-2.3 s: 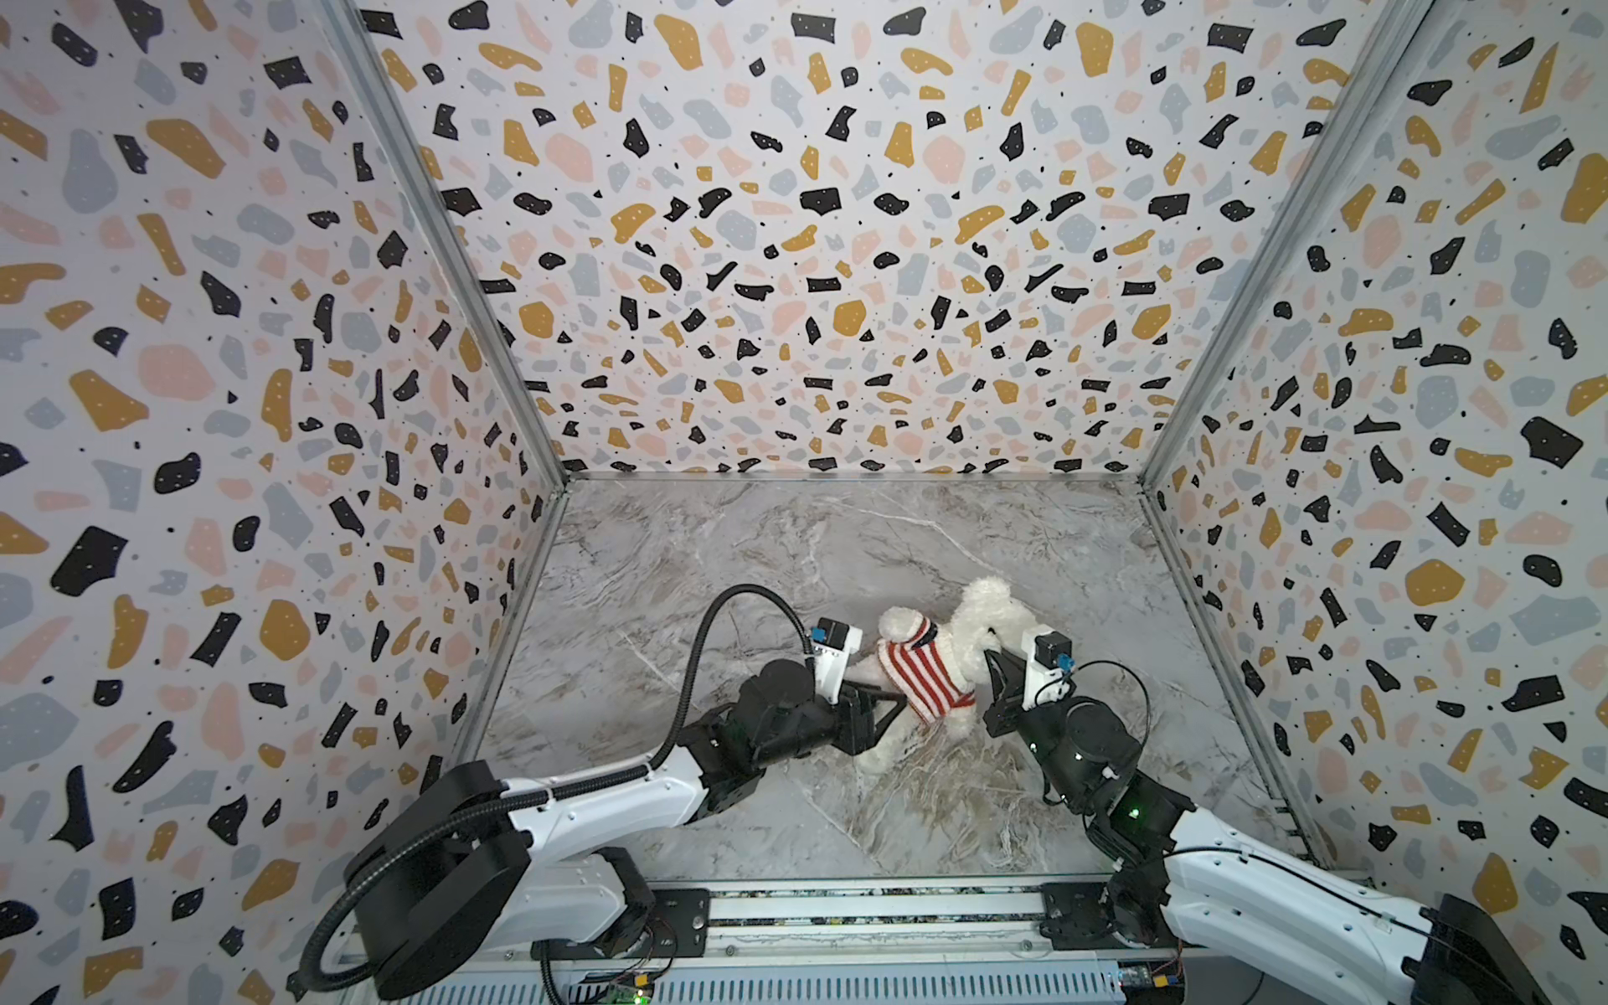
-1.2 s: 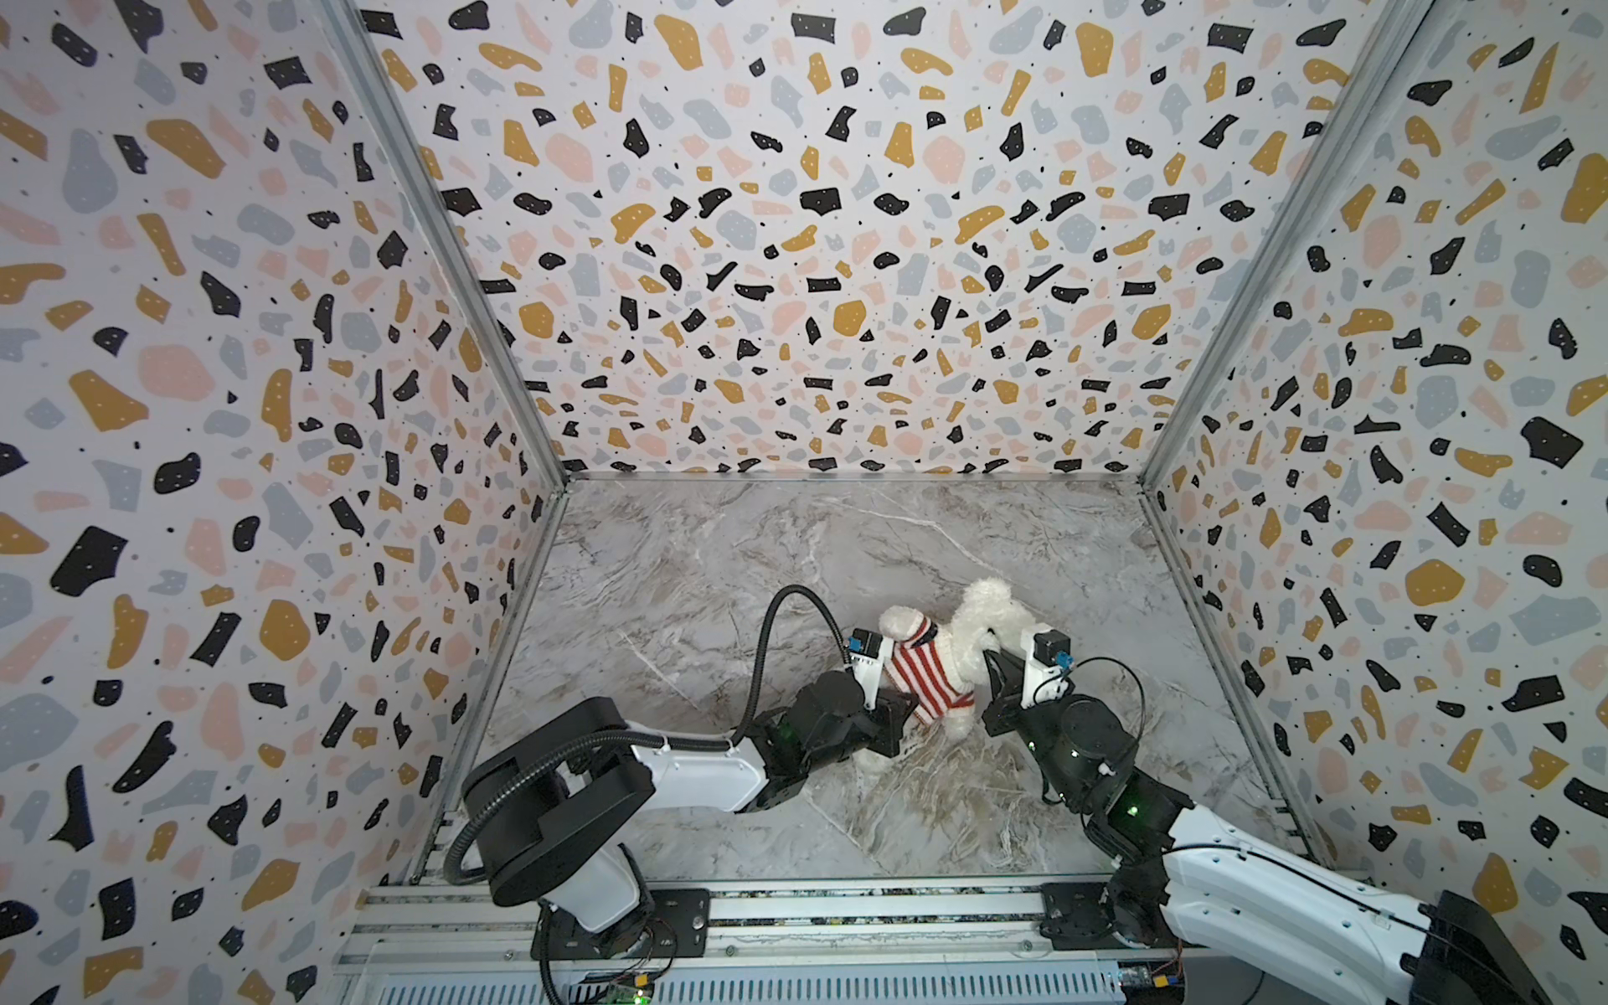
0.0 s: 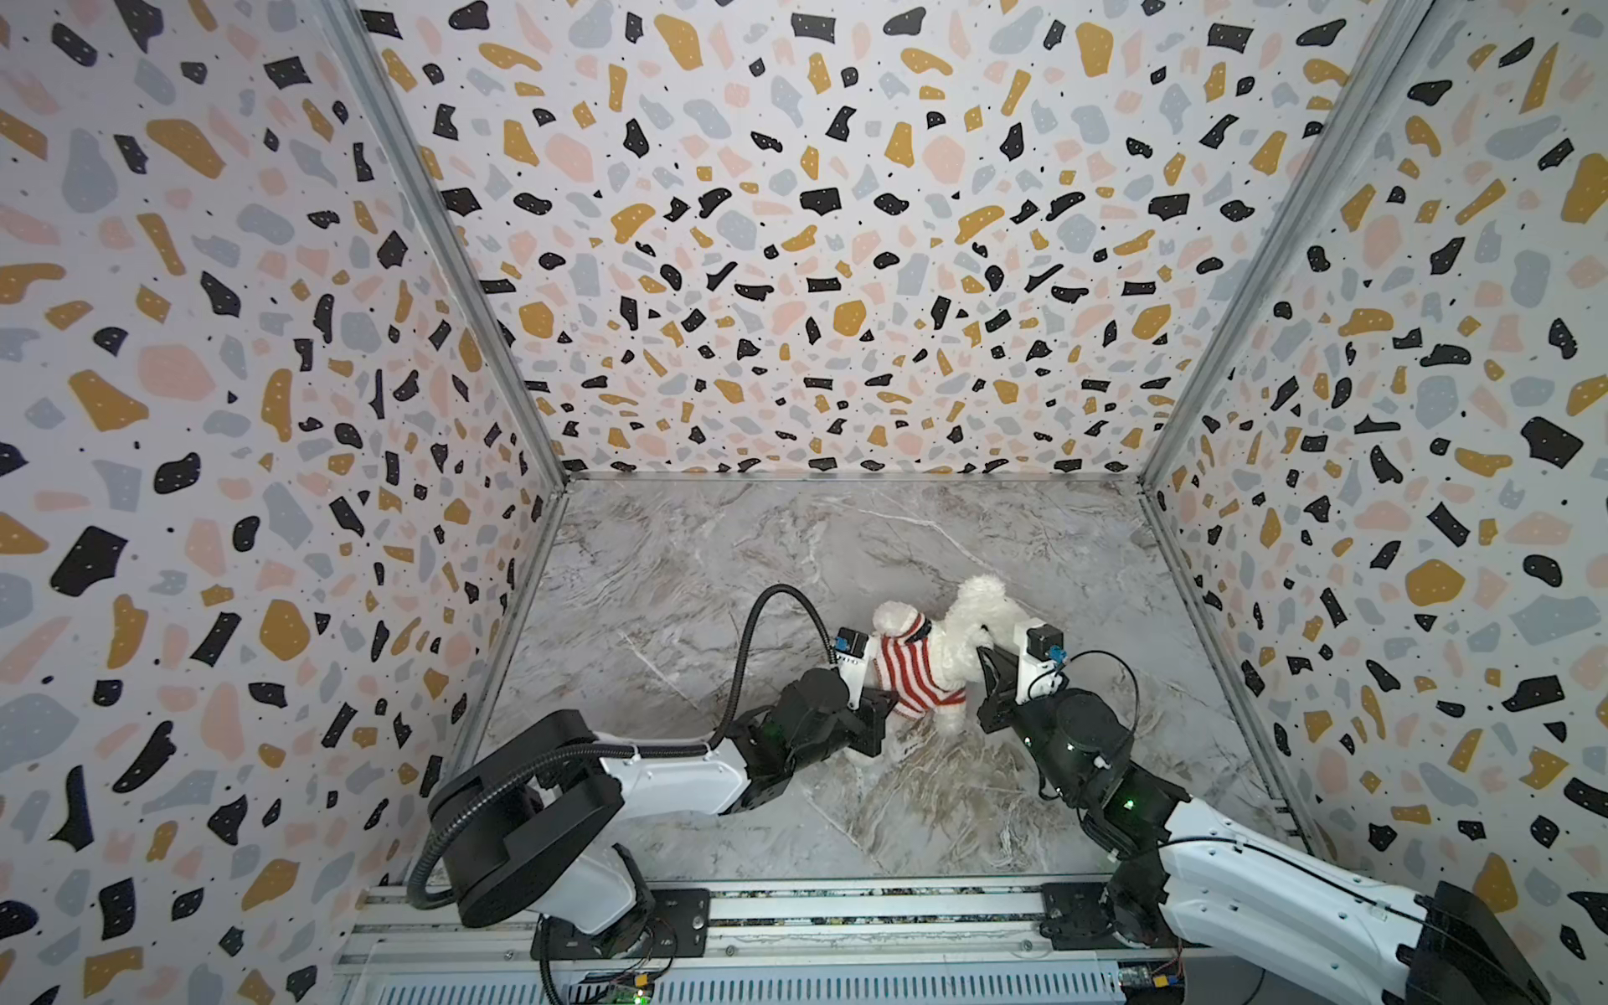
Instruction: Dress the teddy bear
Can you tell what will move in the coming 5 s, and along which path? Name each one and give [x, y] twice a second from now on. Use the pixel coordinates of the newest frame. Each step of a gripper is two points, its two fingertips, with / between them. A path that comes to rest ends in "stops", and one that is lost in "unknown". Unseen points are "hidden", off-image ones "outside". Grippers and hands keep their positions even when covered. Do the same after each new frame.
robot's left gripper: [893, 696]/[894, 696] [864, 696]/[879, 702] [857, 643]/[865, 648] [839, 636]/[845, 638] [889, 641]/[892, 642] [872, 630]/[872, 630] [846, 622]/[859, 625] [880, 638]/[885, 641] [858, 627]/[868, 631] [865, 638]/[876, 642] [876, 636]/[877, 636]
robot's right gripper: [985, 644]/[987, 643] [984, 635]/[986, 635] [964, 617]/[965, 616] [955, 624]/[957, 623] [958, 622]/[960, 621] [957, 623]/[958, 622] [956, 624]/[957, 623] stops

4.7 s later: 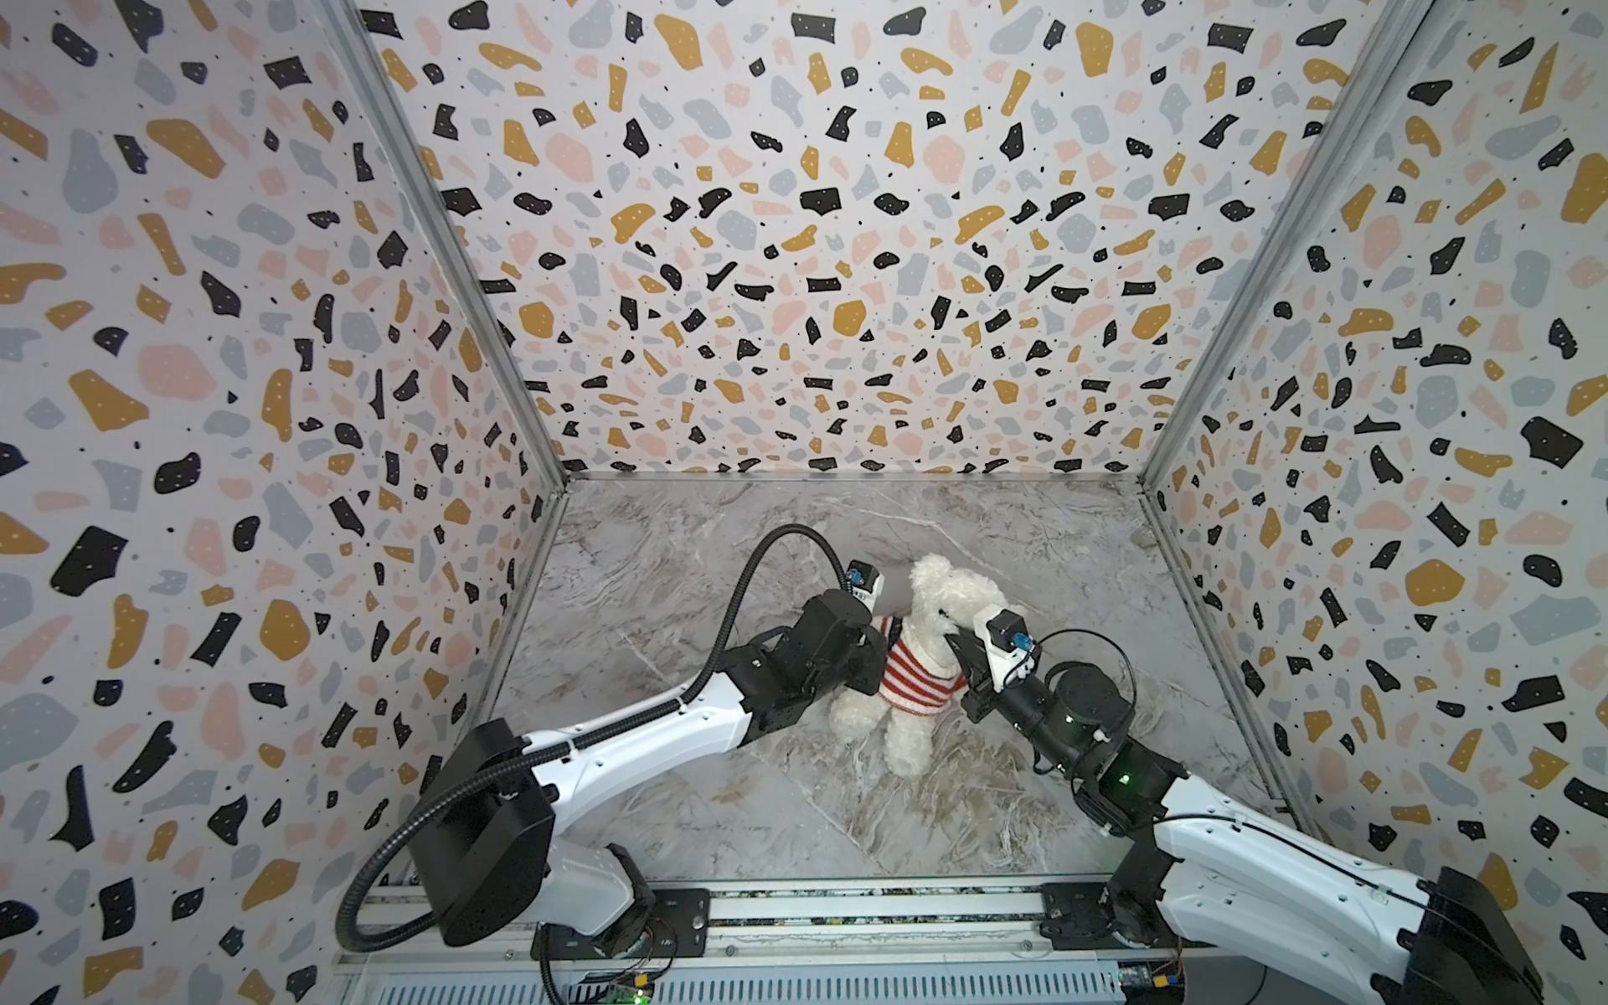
white teddy bear: [922, 663] [914, 663] [897, 671] [897, 673] [897, 673] [897, 674] [897, 676] [889, 668] [879, 690] [871, 695] [867, 697]
red and white striped sweater: [917, 671] [904, 668] [889, 678] [889, 681] [889, 681] [891, 682] [895, 683] [895, 668] [883, 690] [872, 695] [867, 694]
robot's left gripper: [873, 637]/[881, 640] [861, 631]/[861, 631] [846, 639]/[847, 640] [845, 647]/[846, 648] [848, 645]/[849, 646] [845, 647]/[853, 650] [832, 641]/[859, 652] [803, 642]/[855, 659] [768, 645]/[830, 656] [756, 649]/[818, 655] [753, 653]/[815, 658]
robot's right gripper: [947, 630]/[949, 629] [946, 635]/[948, 634] [949, 640]/[951, 639] [953, 637]/[955, 636] [950, 639]/[952, 638] [948, 640]/[949, 639] [942, 634]/[944, 633] [927, 615]/[929, 613] [909, 628]/[911, 627] [889, 629]/[890, 627] [877, 620]/[878, 618]

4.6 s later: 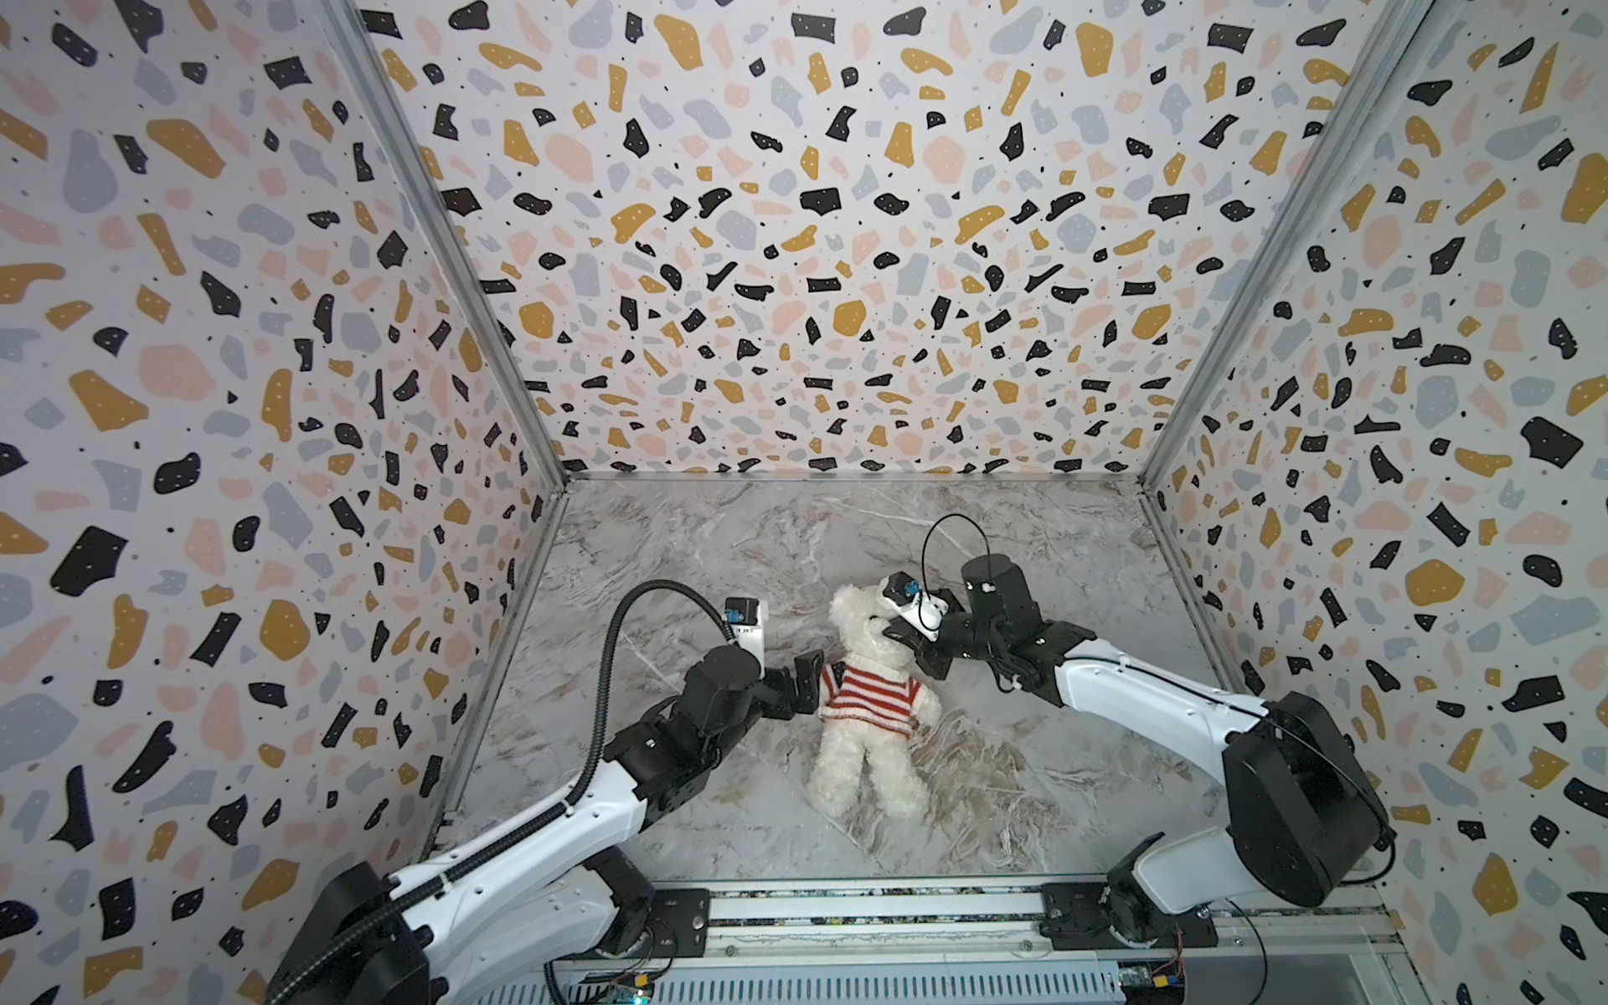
robot's left gripper: [756, 649]/[818, 654] [753, 652]/[815, 657] [753, 662]/[814, 667] [754, 674]/[814, 681] [759, 709]/[819, 723] [780, 730]/[838, 750] [775, 721]/[833, 741] [820, 662]/[850, 671] [840, 692]/[853, 696] [827, 715]/[840, 720] [806, 689]/[839, 698]
robot's right gripper: [885, 628]/[886, 626] [877, 621]/[877, 619] [870, 624]/[874, 617] [888, 625]/[908, 601] [920, 676]/[944, 657] [930, 660]/[956, 642] [954, 661]/[984, 645] [928, 653]/[943, 643] [891, 678]/[896, 673] [893, 708]/[896, 706] [900, 689]/[908, 681]

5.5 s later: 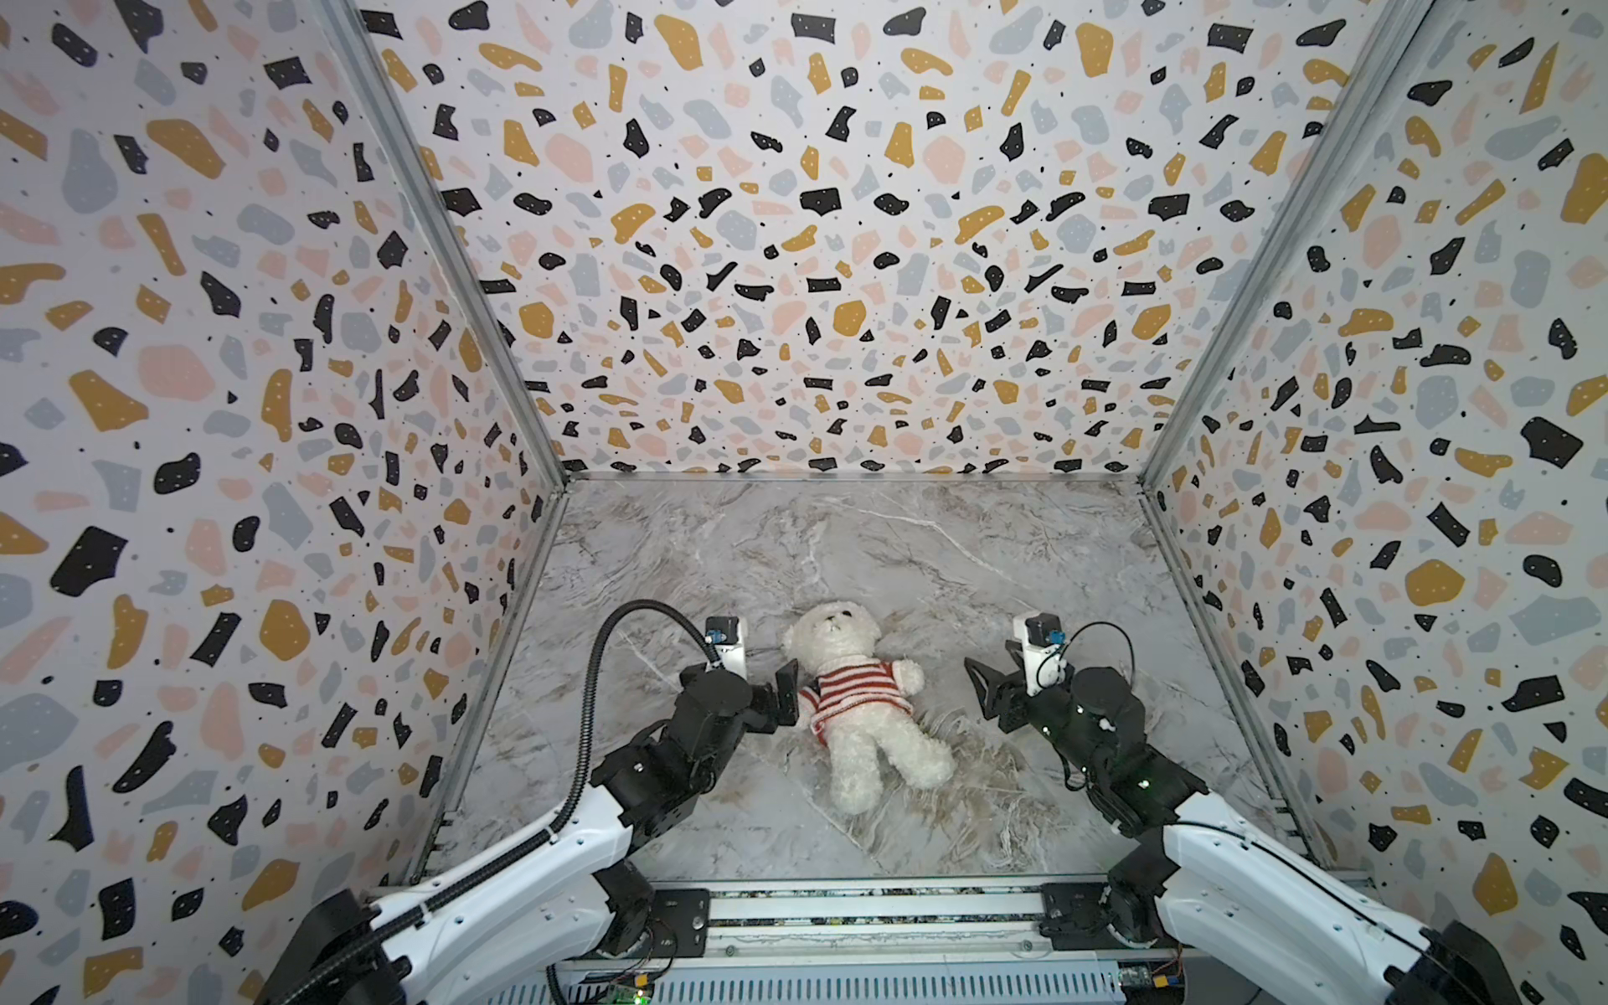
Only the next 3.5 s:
robot's left gripper: [728, 660]/[793, 664] [643, 658]/[713, 641] [607, 652]/[675, 629] [601, 651]/[667, 630] [576, 648]/[643, 623] stops
robot's right gripper: [970, 658]/[1006, 645] [1034, 650]/[1100, 648] [1067, 654]/[1135, 660] [1077, 639]/[1143, 647] [1064, 634]/[1127, 637] [1054, 617]/[1115, 617] stops

